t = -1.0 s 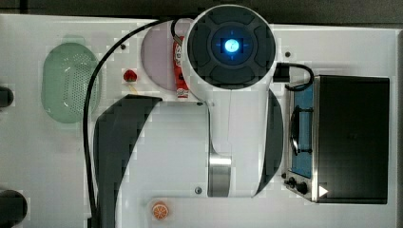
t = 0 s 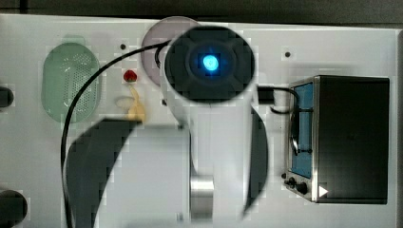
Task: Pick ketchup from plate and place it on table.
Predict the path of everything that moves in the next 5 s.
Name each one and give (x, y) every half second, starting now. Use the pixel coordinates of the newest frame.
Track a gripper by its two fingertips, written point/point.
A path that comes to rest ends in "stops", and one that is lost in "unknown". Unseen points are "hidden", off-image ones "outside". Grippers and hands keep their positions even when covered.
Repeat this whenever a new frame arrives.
gripper: (217, 128)/(184, 99) (204, 103)/(174, 88) (208, 89)/(180, 83) (198, 74)/(172, 72) (195, 71)/(170, 70) (195, 68)/(177, 67) (196, 66)/(178, 64) (199, 57)/(178, 53) (222, 62)/(196, 54) (242, 113)/(218, 104) (241, 137)/(222, 127)

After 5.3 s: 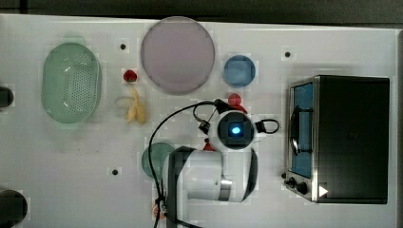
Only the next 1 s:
red ketchup bottle: (223, 130) (205, 133) (204, 133)
gripper: (230, 144)/(212, 133) (217, 144)/(195, 132) (222, 137)/(199, 122)

